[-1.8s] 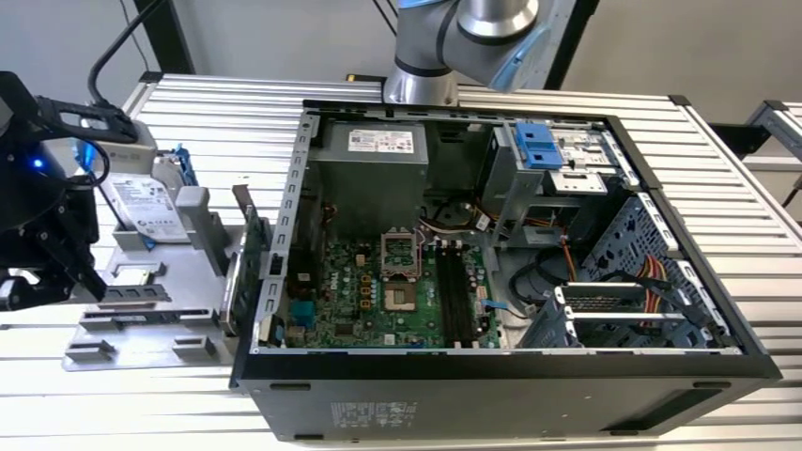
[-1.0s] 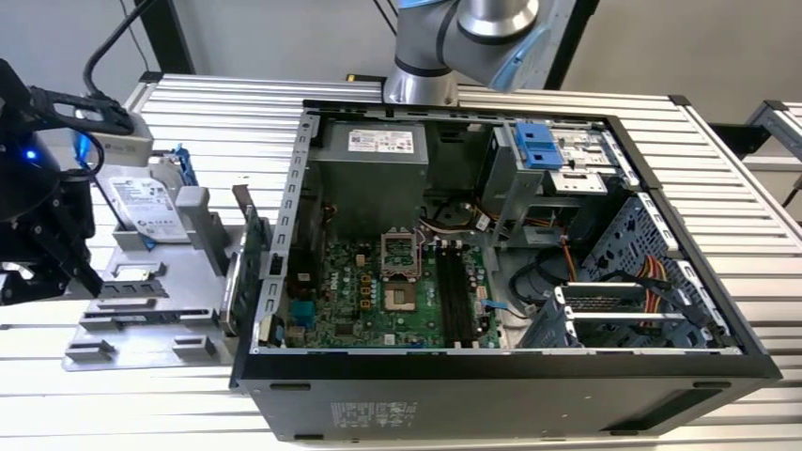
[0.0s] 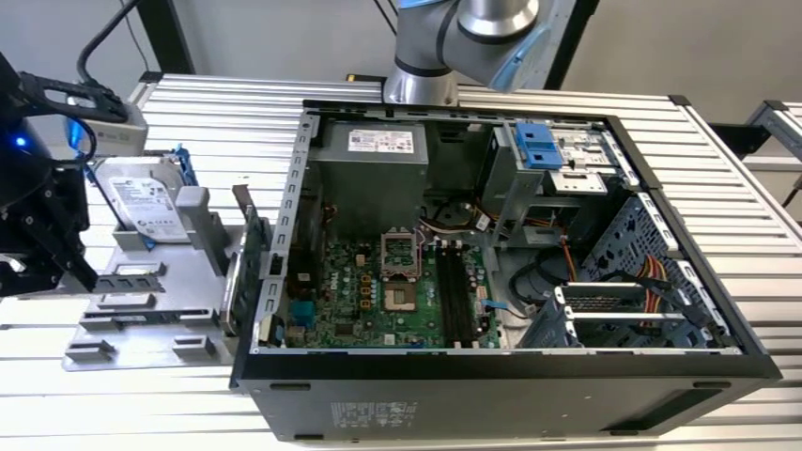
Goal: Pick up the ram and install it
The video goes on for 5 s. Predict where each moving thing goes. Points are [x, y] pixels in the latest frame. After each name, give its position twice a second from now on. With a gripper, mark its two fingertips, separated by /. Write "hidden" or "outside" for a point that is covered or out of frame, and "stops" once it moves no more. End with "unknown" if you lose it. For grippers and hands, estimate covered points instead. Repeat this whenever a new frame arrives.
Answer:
RAM stick: [83, 286] [80, 283] [78, 281] [75, 278] [73, 276] [71, 274] [68, 272] [67, 271] [65, 270] stops
gripper: [83, 283]/[83, 283] [80, 281]/[80, 281] [78, 279]/[78, 279] [77, 276]/[77, 276] [75, 274]/[75, 274] [73, 272]/[73, 272] [71, 271]/[71, 271] [70, 269]/[70, 269] stops

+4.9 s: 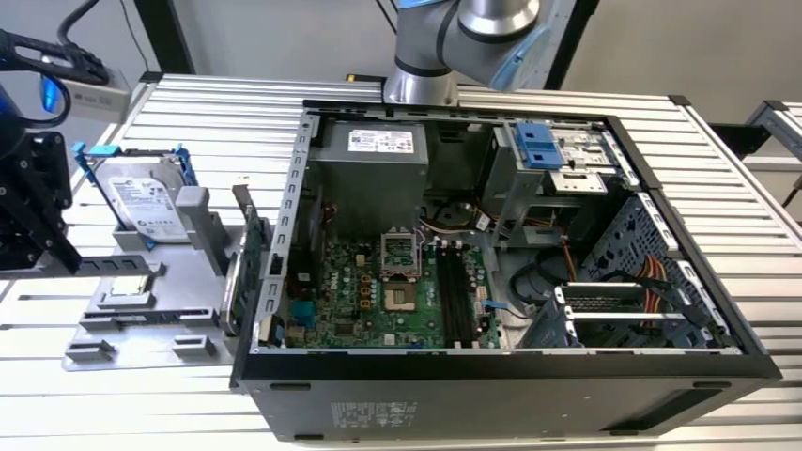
RAM stick: [61, 267] [60, 266] [57, 265] [55, 263] [54, 262] [52, 260] [51, 259] [49, 257] [45, 253] [41, 249] [36, 244]
gripper: [66, 265]/[66, 265] [65, 264]/[65, 264] [64, 262]/[64, 262] [63, 261]/[63, 261] [62, 260]/[62, 260] [60, 258]/[60, 258] [58, 256]/[58, 256] [56, 254]/[56, 254] [53, 251]/[53, 251] [48, 246]/[48, 246] [43, 240]/[43, 240]

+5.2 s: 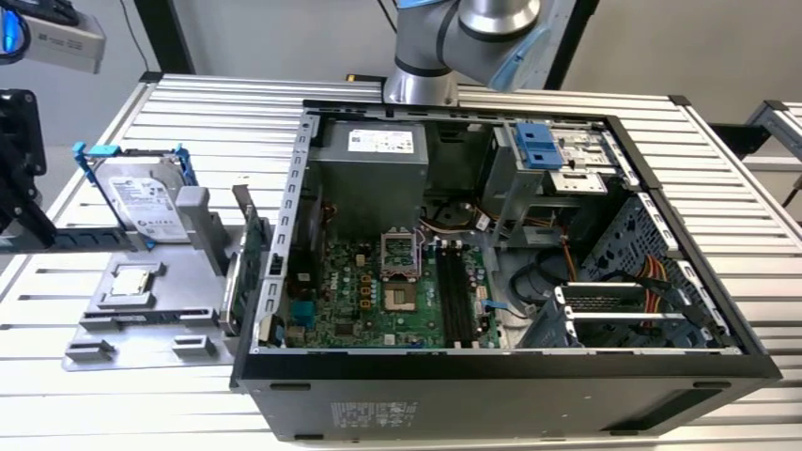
RAM stick: [34, 242] [28, 235] [25, 231] [24, 231] [35, 231] [49, 231] [62, 231] [73, 231] [81, 231] [89, 231] [96, 231]
gripper: [41, 237]/[41, 237] [36, 231]/[36, 231] [32, 228]/[32, 228] [32, 228]/[32, 228] [45, 228]/[45, 228] [60, 228]/[60, 228] [72, 228]/[72, 228] [83, 228]/[83, 228] [93, 228]/[93, 228] [100, 228]/[100, 228] [108, 228]/[108, 228]

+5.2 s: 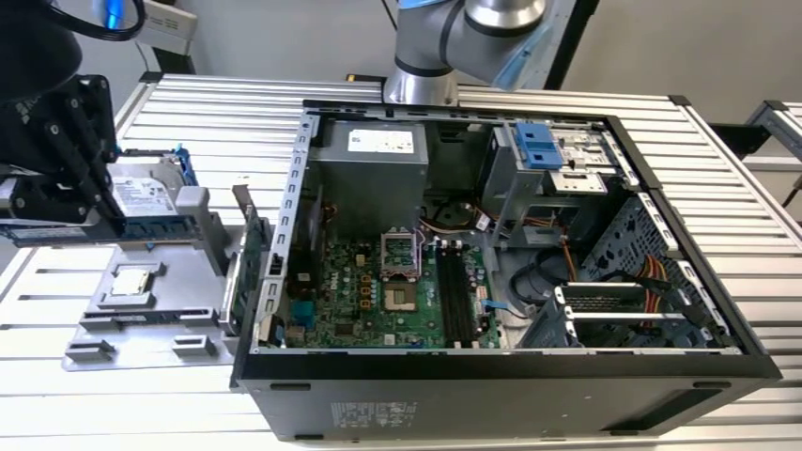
RAM stick: [99, 231] [107, 231] [116, 231] [124, 231] [132, 231] [137, 231] [138, 231] [140, 231] [151, 231] [161, 231] [171, 231]
gripper: [112, 228]/[112, 228] [121, 228]/[121, 228] [129, 228]/[129, 228] [138, 228]/[138, 228] [145, 228]/[145, 228] [148, 228]/[148, 228] [148, 228]/[148, 228] [153, 229]/[153, 229] [161, 229]/[161, 229] [171, 229]/[171, 229] [182, 229]/[182, 229]

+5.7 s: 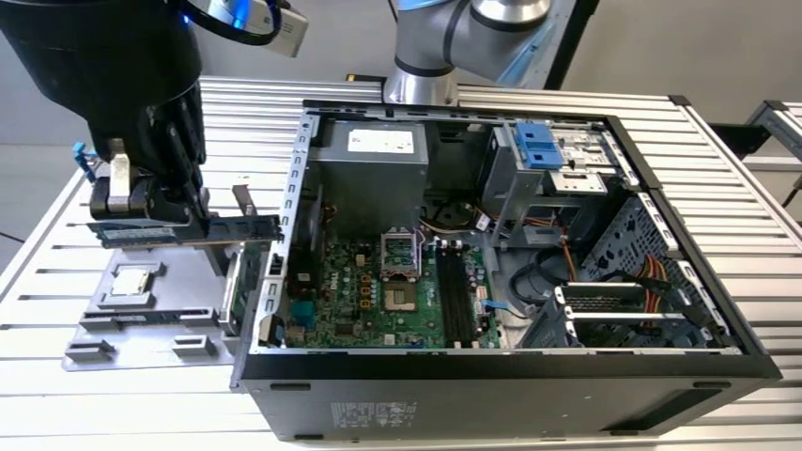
RAM stick: [186, 232] [197, 232] [209, 232] [221, 232] [231, 232] [243, 232] [254, 232] [266, 232] [280, 232] [293, 232] [306, 227]
gripper: [198, 229]/[198, 229] [209, 229]/[209, 229] [221, 229]/[221, 229] [233, 229]/[233, 229] [244, 229]/[244, 229] [255, 229]/[255, 229] [266, 230]/[266, 230] [277, 230]/[277, 230] [291, 230]/[291, 230] [305, 230]/[305, 230] [317, 226]/[317, 226]

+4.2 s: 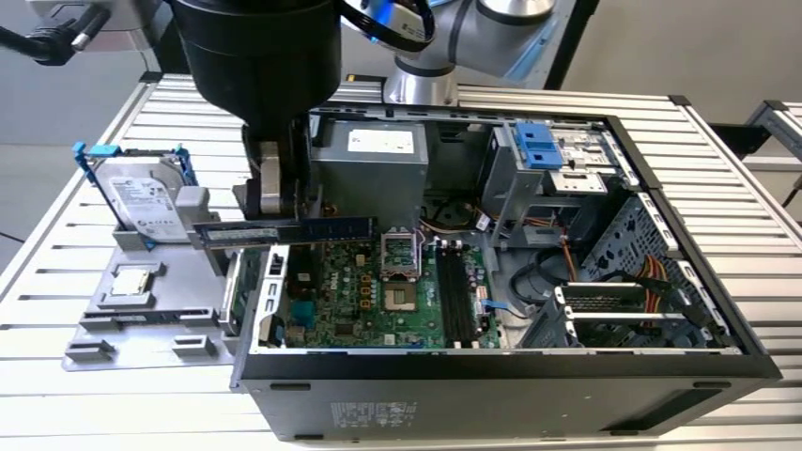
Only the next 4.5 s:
RAM stick: [286, 232] [298, 230] [311, 225] [320, 215] [327, 205] [330, 194] [333, 183] [335, 172] [338, 164] [346, 158]
gripper: [297, 230]/[297, 230] [309, 229]/[309, 229] [321, 223]/[321, 223] [330, 214]/[330, 214] [337, 203]/[337, 203] [341, 192]/[341, 192] [343, 180]/[343, 180] [344, 169]/[344, 169] [345, 163]/[345, 163] [350, 156]/[350, 156]

